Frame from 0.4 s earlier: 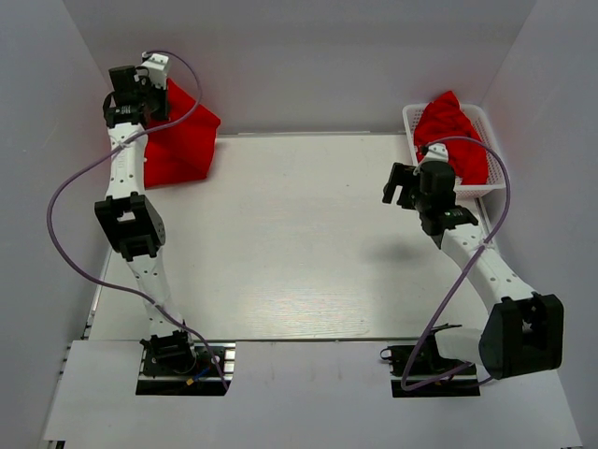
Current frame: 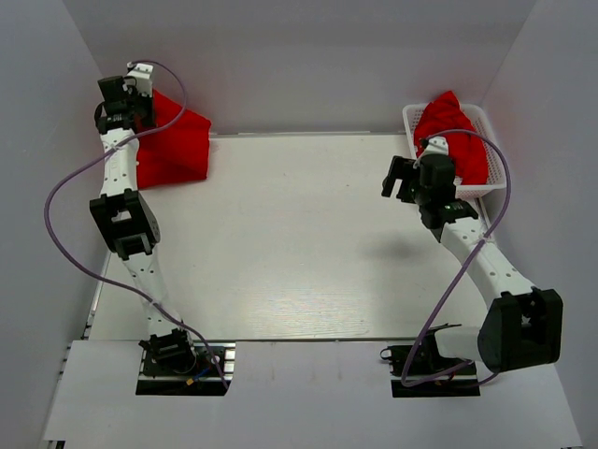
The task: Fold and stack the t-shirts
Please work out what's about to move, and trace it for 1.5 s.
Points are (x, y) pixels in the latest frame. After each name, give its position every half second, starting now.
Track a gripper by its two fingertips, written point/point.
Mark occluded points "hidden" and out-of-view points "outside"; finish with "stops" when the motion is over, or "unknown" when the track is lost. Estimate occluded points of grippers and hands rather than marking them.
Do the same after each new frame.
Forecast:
folded red t-shirt: (170, 142) (169, 156) stops
robot's left gripper: (152, 114)/(153, 114) (124, 122)/(153, 121) (178, 139)/(205, 139) (239, 193)/(268, 197)
robot's right gripper: (385, 182)/(414, 186) (388, 179)/(418, 183) (391, 188)/(422, 192) (387, 215)/(416, 220)

